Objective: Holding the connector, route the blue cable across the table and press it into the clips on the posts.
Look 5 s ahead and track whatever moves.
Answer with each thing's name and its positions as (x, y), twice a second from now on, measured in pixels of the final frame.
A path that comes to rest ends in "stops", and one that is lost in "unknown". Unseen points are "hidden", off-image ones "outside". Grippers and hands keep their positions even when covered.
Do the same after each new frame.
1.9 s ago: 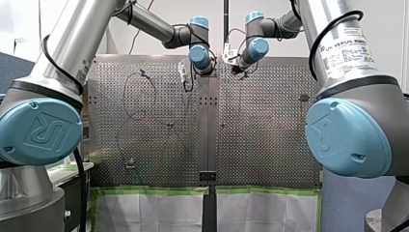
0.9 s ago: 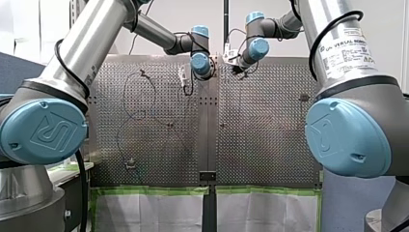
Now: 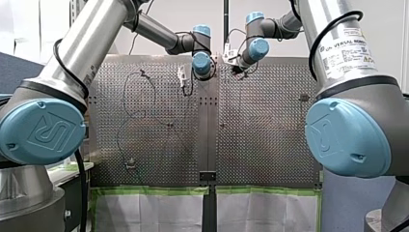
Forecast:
thin blue cable with connector: (157, 106) (157, 106) (157, 106) (158, 106) (159, 107) (162, 108) (167, 112) (169, 113) (173, 113) (175, 112) (176, 112)
robot's left gripper: (206, 74) (205, 74) (204, 75) (207, 83) (206, 95) (209, 116) (208, 138) (212, 132) (213, 131) (213, 121) (208, 115)
robot's right gripper: (234, 70) (234, 70) (234, 72) (234, 81) (236, 95) (239, 105) (240, 121) (244, 124) (247, 124) (251, 123) (253, 118)

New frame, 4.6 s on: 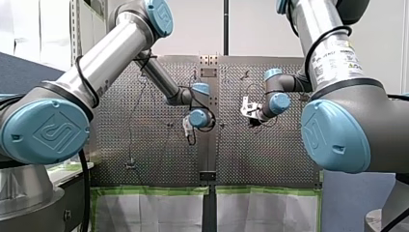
robot's left gripper: (212, 119) (208, 116) (210, 120) (214, 118) (226, 116) (240, 121) (240, 127) (240, 122) (239, 129) (242, 123) (243, 122)
robot's right gripper: (251, 122) (253, 118) (256, 118) (261, 119) (264, 119) (266, 114) stops

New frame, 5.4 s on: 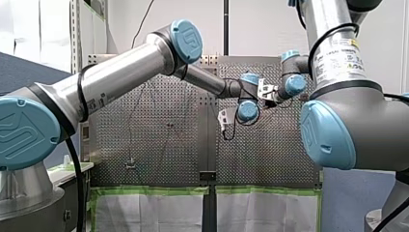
thin blue cable with connector: (180, 110) (181, 106) (183, 104) stops
robot's left gripper: (244, 115) (245, 100) (246, 92) (246, 85) (245, 83) (239, 80) (233, 78) (233, 84) (234, 86) (237, 82) (237, 67)
robot's right gripper: (266, 104) (266, 85) (266, 77) (266, 71) (264, 67) (262, 69) (262, 70) stops

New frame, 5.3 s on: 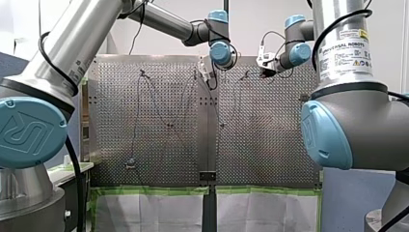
robot's left gripper: (228, 60) (219, 53) (214, 42) (214, 45) (215, 73) (204, 85) (196, 96) (190, 107) (183, 117) stops

